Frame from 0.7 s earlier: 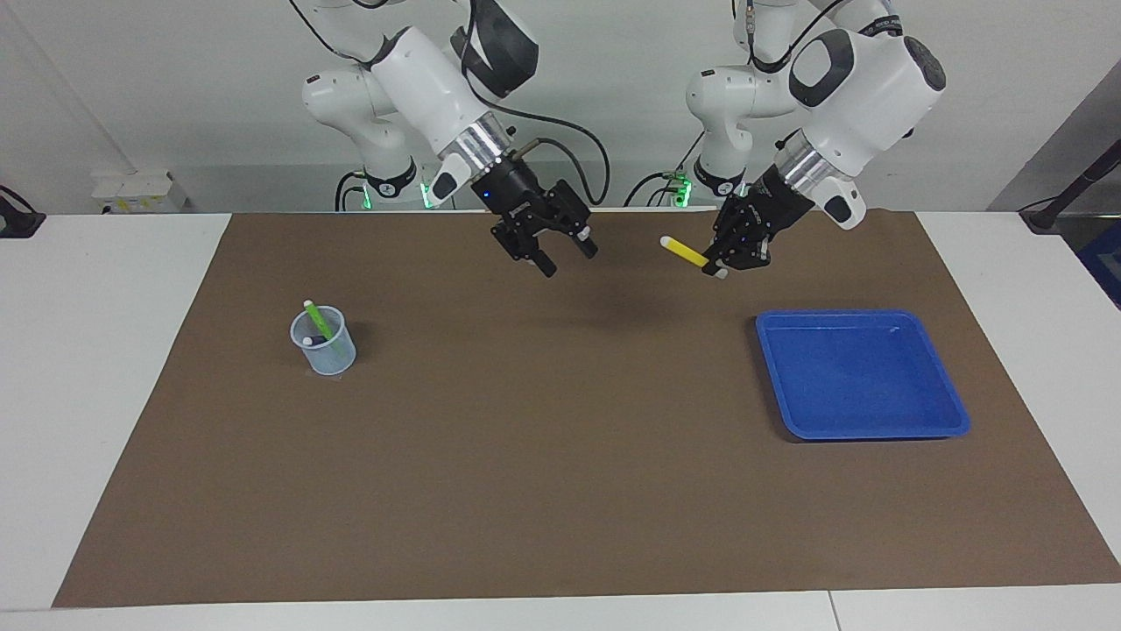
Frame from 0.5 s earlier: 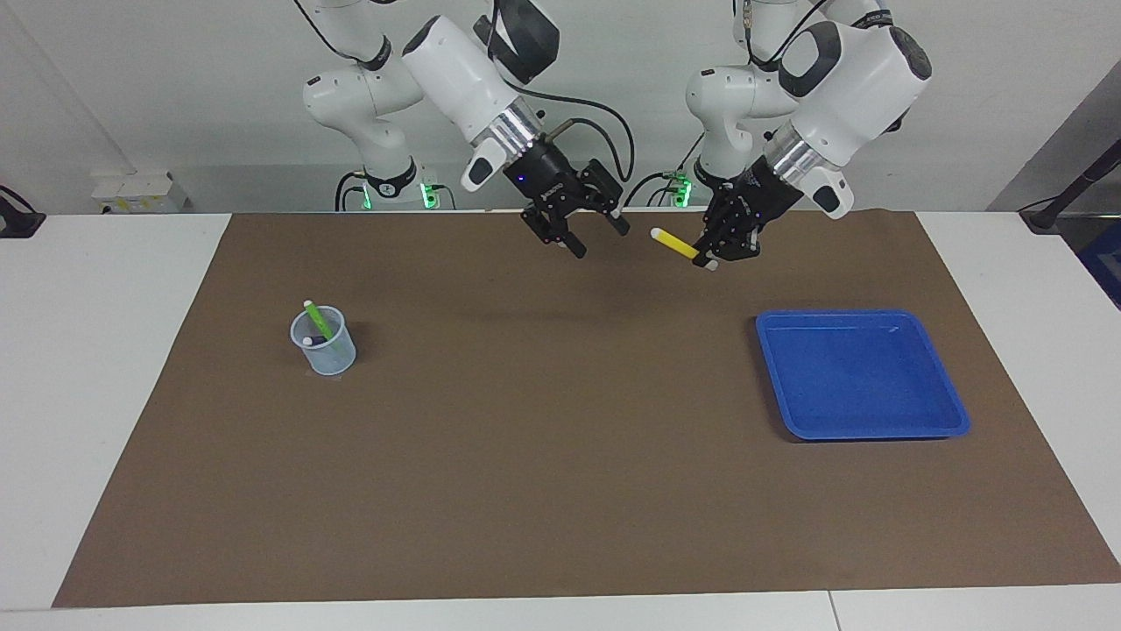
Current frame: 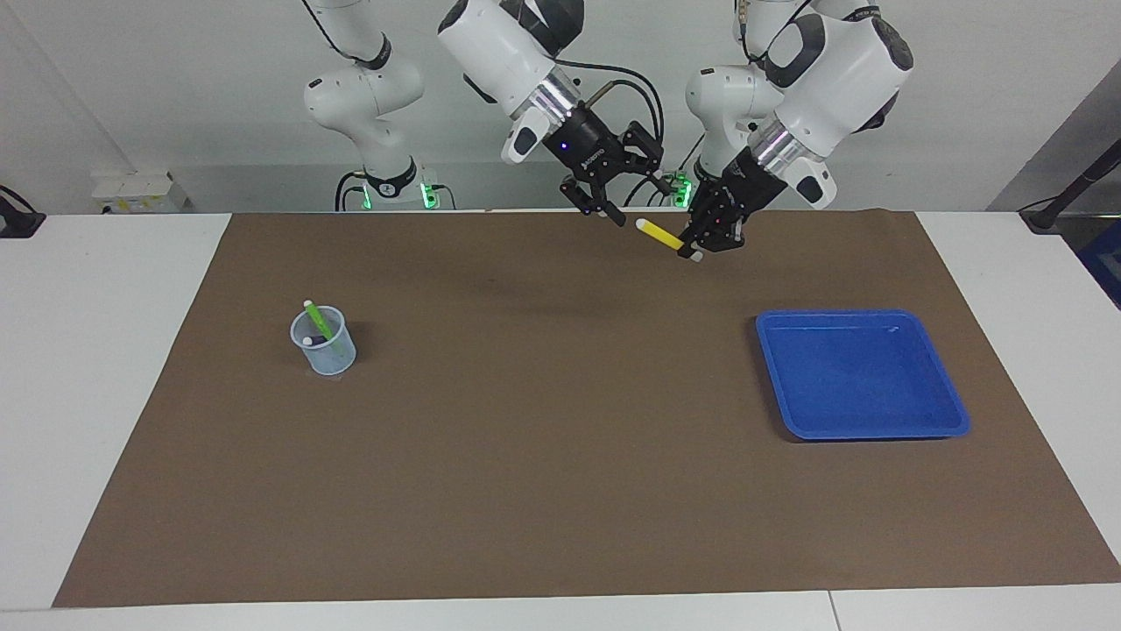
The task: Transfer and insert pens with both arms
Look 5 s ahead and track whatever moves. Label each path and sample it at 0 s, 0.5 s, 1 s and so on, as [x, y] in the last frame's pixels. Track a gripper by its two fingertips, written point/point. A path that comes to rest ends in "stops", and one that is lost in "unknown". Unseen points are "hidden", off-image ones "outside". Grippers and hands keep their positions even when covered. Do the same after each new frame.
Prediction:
yellow pen: [669, 240] [664, 234] [662, 232] [662, 231] [645, 244] [581, 264] [478, 283] [375, 293] [317, 307] [322, 327] [330, 333]
robot's left gripper: [683, 255]/[680, 247] [677, 248]/[674, 240] [677, 247]/[674, 239] [677, 246]/[675, 239] [681, 251]/[674, 232] [699, 248]/[697, 222] [776, 235]/[791, 212] [833, 219]/[863, 204] [856, 212]/[894, 200] [862, 216]/[902, 205] [863, 219]/[906, 208]
robot's right gripper: [626, 222]/[668, 193] [636, 229]/[671, 206] [645, 229]/[661, 220] [648, 228]/[657, 223] [644, 233]/[653, 227] [569, 273]/[579, 269] [458, 278]/[468, 275] [341, 286]/[352, 282] [298, 301]/[309, 297] [304, 314]/[315, 310] [307, 321]/[324, 316]

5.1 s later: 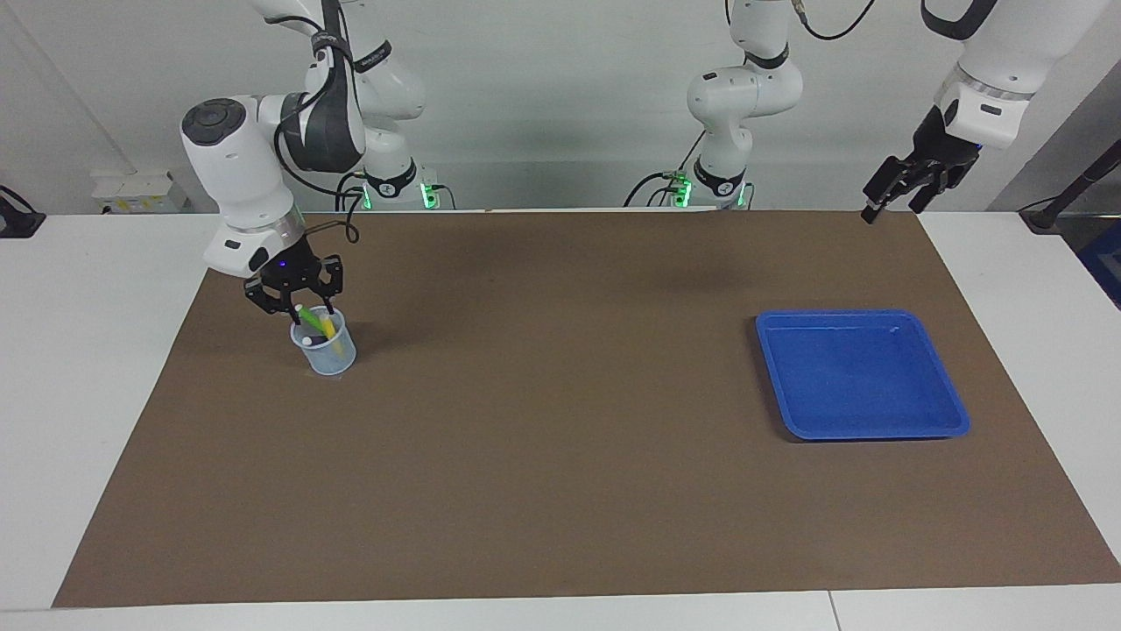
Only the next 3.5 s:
robot's left gripper: [871, 218]/[916, 208] [889, 219]/[938, 210] [854, 230]/[907, 223] [849, 235]/[904, 228] [858, 234]/[916, 228] stops
robot's right gripper: [299, 321]/[329, 312] [262, 250]/[324, 234] [268, 230]/[330, 216] [268, 247]/[331, 235] [263, 251]/[327, 244] [260, 251]/[323, 244] [249, 250]/[312, 244] [247, 250]/[310, 244]

